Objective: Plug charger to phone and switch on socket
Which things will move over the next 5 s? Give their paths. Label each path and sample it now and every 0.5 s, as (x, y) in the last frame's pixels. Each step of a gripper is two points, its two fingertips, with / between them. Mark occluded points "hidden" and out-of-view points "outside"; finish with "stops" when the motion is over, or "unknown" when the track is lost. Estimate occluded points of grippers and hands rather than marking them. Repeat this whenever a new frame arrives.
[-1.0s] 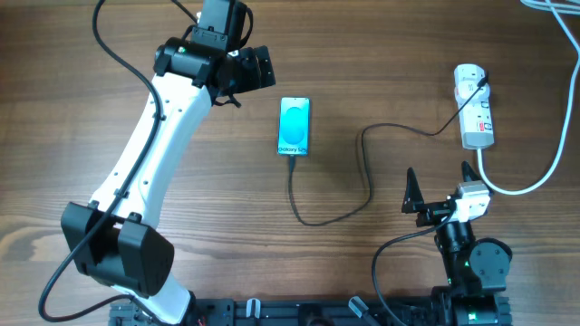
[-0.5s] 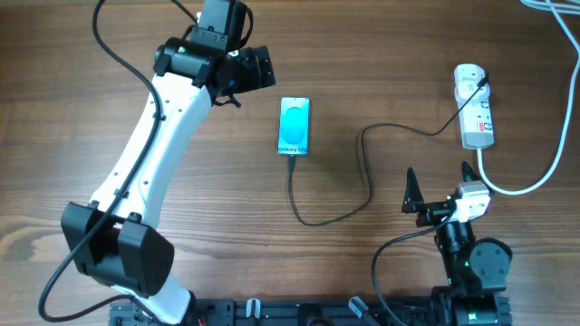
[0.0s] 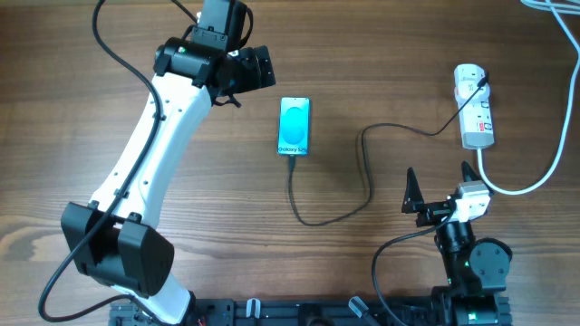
robot's left gripper: (218, 83)/(264, 72) (207, 85)/(256, 74) (202, 124)/(248, 119) (179, 162)/(226, 165) (181, 178)/(226, 183) (184, 171)/(229, 183) (174, 170)/(220, 178) (160, 172)/(208, 174) (152, 173)/(201, 173) stops

